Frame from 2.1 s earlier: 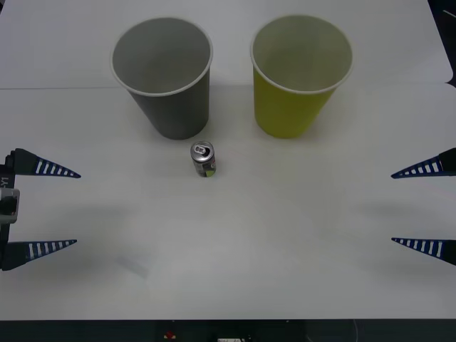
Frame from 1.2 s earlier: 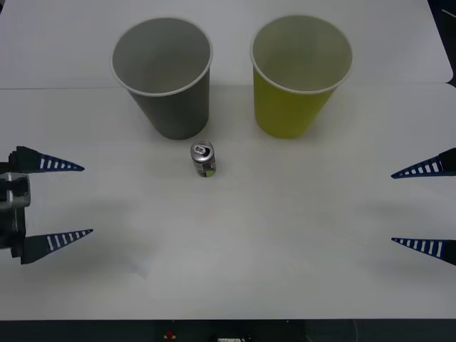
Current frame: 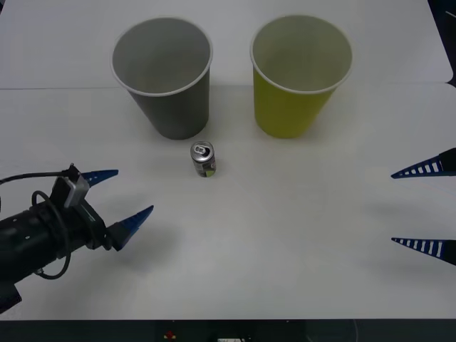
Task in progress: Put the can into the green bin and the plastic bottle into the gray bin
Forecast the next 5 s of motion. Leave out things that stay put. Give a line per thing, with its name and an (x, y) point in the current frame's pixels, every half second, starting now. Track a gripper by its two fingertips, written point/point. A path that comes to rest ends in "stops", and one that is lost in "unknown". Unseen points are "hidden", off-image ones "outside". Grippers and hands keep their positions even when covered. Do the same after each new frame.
small drink can: (204, 159) (204, 159) (204, 159) (204, 159) (204, 159) (204, 159) (204, 159) (207, 160) (195, 164) (181, 168) (172, 170)
robot's left gripper: (149, 207)/(117, 174) (169, 198)/(133, 173) (187, 189)/(148, 168) (207, 179)/(169, 161) (222, 170)/(184, 153) (227, 162)/(190, 147) (223, 158)/(198, 148) (214, 154)/(211, 153) (209, 162)/(207, 160) (186, 172)/(184, 170) (183, 167)/(181, 164)

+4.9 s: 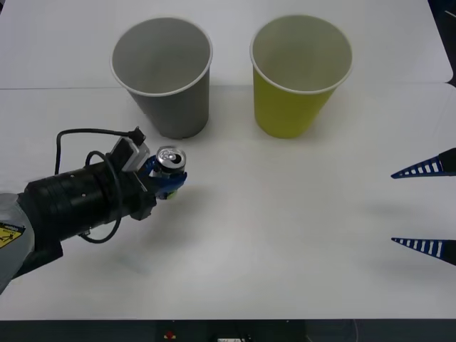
small drink can: (170, 172) (189, 151) (214, 117) (247, 68) (274, 43) (298, 35) (293, 60) (290, 81) (291, 82) stops
robot's left gripper: (180, 168)/(178, 166) (198, 148)/(196, 145) (221, 114)/(219, 112) (255, 68)/(253, 65) (280, 38)/(278, 36) (309, 24)/(306, 21) (311, 30)/(301, 18) (315, 44)/(282, 4) (273, 55)/(247, 11) (225, 93)/(204, 44) (175, 135)/(163, 82)

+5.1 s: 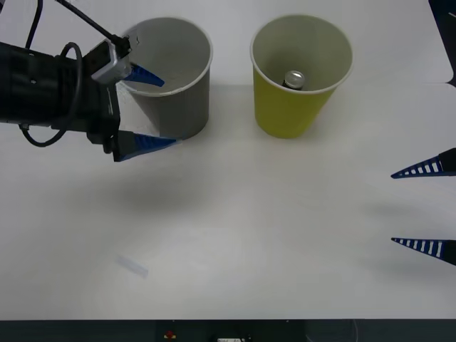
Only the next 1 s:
robot's left gripper: (170, 140)/(158, 86) (126, 181)/(120, 125) (99, 210)/(97, 152)

